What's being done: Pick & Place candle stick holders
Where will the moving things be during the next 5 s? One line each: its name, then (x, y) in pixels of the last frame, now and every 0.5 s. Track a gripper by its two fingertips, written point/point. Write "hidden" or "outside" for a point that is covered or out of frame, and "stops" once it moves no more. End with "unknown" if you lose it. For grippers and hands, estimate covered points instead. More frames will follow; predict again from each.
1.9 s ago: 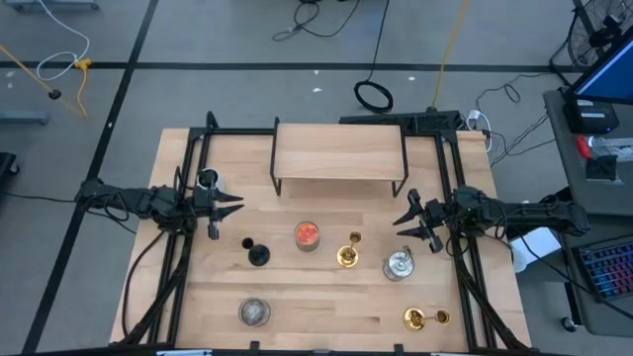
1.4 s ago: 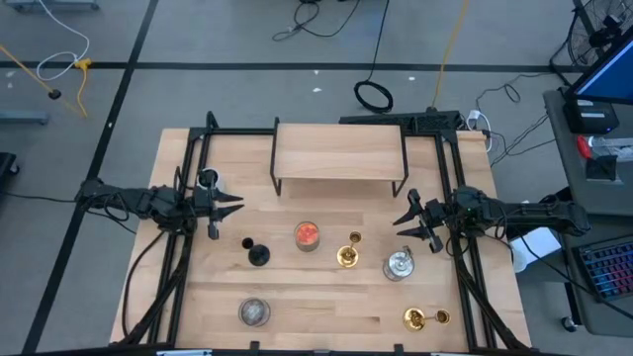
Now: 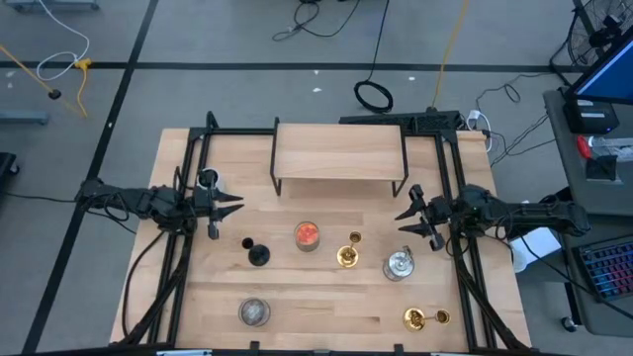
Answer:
gold candlestick holder: (349, 249) (349, 249) (349, 249) (349, 249) (349, 249) (353, 236) (360, 214) (368, 192) (380, 133) (393, 119) (397, 116)
robot's left gripper: (243, 199)/(244, 205) (242, 197)/(243, 203) (245, 199)/(246, 205) (242, 200)/(241, 206) (247, 191)/(248, 207) stops
robot's right gripper: (398, 230)/(394, 221) (402, 216)/(401, 206) (396, 211)/(394, 199) (371, 233)/(366, 217) (358, 248)/(353, 233) (347, 248)/(344, 240) (345, 233)/(345, 232) (373, 190)/(373, 190) (382, 121)/(382, 121) (395, 103)/(396, 103) (401, 101)/(401, 101)

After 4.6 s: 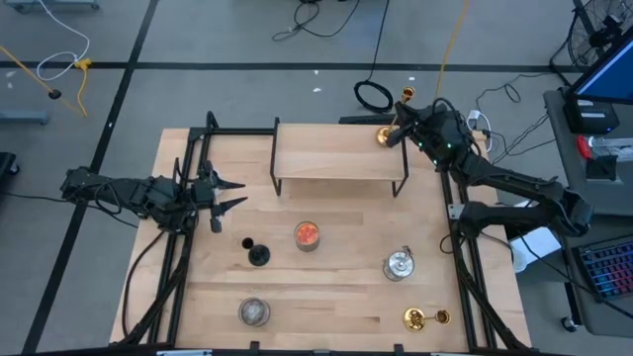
black candlestick holder: (256, 252) (256, 252) (256, 252) (256, 252) (256, 252) (256, 252) (256, 252) (256, 252) (260, 246) (269, 219) (295, 171)
robot's left gripper: (246, 186)/(248, 197) (246, 187)/(248, 198) (246, 188)/(248, 199) (247, 203)/(246, 214) (240, 220)/(239, 230) (249, 237)/(246, 247) (254, 244)/(251, 253) (257, 244)/(254, 254) (259, 246)/(259, 248) (267, 216)/(266, 217) (295, 166)/(295, 166)
robot's right gripper: (397, 102)/(398, 102) (400, 101)/(402, 101) (397, 104)/(405, 100) (389, 119)/(401, 112) (382, 141)/(394, 131) (380, 146)/(393, 136) (381, 146)/(394, 135) (373, 162)/(384, 149) (367, 180)/(376, 165) (364, 185)/(372, 171) (360, 201)/(365, 185)

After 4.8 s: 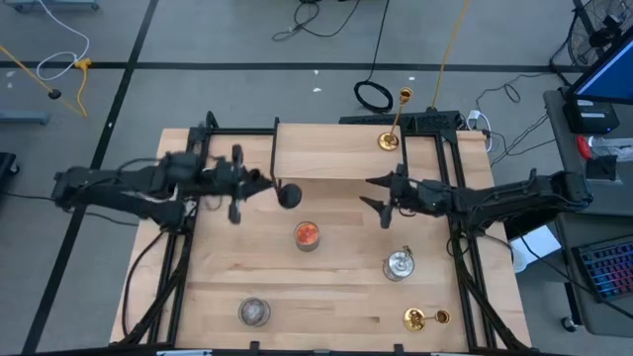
black candlestick holder: (275, 189) (314, 152) (333, 126) (328, 126) (329, 130) stops
robot's left gripper: (275, 182)/(275, 182) (321, 137)/(321, 137) (332, 119)/(332, 120) (328, 121)/(329, 121) (332, 124)/(332, 125) (333, 123)/(333, 126) (331, 122)/(332, 124) (330, 121)/(332, 130) (312, 132)/(313, 143) (301, 148)/(301, 160) (308, 159)/(308, 171)
robot's right gripper: (360, 196)/(366, 180) (359, 214)/(362, 199) (358, 217)/(360, 203) (357, 213)/(360, 199) (357, 212)/(360, 198) (357, 212)/(360, 198) (357, 212)/(360, 198) (357, 215)/(359, 201) (379, 231)/(376, 216) (420, 279)/(408, 270) (444, 302)/(434, 298)

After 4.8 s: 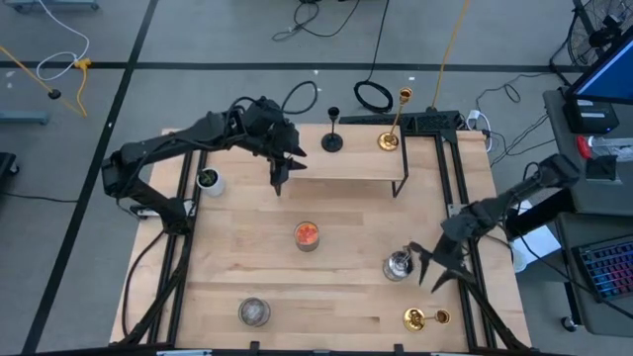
gold candlestick holder: (426, 318) (426, 318) (426, 318) (425, 318) (421, 317) (416, 311) (391, 283) (360, 244) (349, 228) (345, 226) (341, 225)
robot's left gripper: (304, 156)/(304, 168) (311, 160)/(312, 171) (312, 165)/(313, 177) (312, 165)/(313, 177) (312, 166)/(313, 177) (312, 170)/(312, 181) (302, 171)/(301, 183) (262, 176)/(259, 190) (278, 201)/(275, 213) (301, 206)/(298, 218) (331, 214)/(330, 226)
robot's right gripper: (433, 293)/(422, 286) (436, 299)/(427, 292) (443, 308)/(433, 302) (440, 322)/(430, 316) (429, 322)/(421, 317) (428, 319)/(425, 317) (400, 283)/(399, 281) (361, 223)/(361, 221) (349, 210)/(349, 209) (343, 205)/(343, 204) (339, 210)/(339, 209)

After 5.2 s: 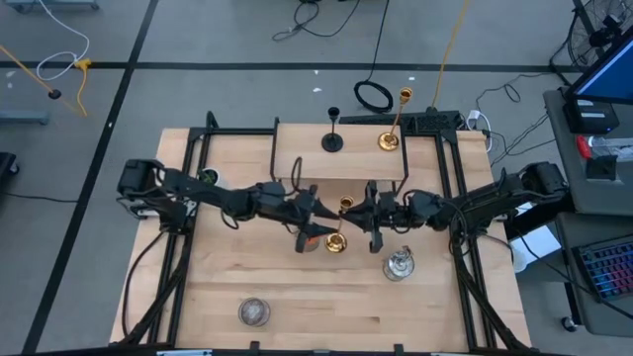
gold candlestick holder: (339, 224) (339, 224) (340, 221) (334, 224) (306, 189) (291, 131) (294, 118) (290, 117) stops
robot's left gripper: (340, 219)/(338, 231) (344, 221)/(343, 227) (344, 220)/(344, 220) (339, 221)/(338, 222) (309, 187)/(309, 187) (293, 129)/(293, 129) (295, 114)/(296, 114) (292, 114)/(292, 114) (291, 112)/(293, 115) (289, 109)/(293, 115) (286, 112)/(290, 120)
robot's right gripper: (340, 212)/(339, 211) (339, 213)/(339, 211) (339, 215)/(339, 209) (343, 231)/(342, 215) (351, 249)/(349, 233) (356, 252)/(354, 238) stops

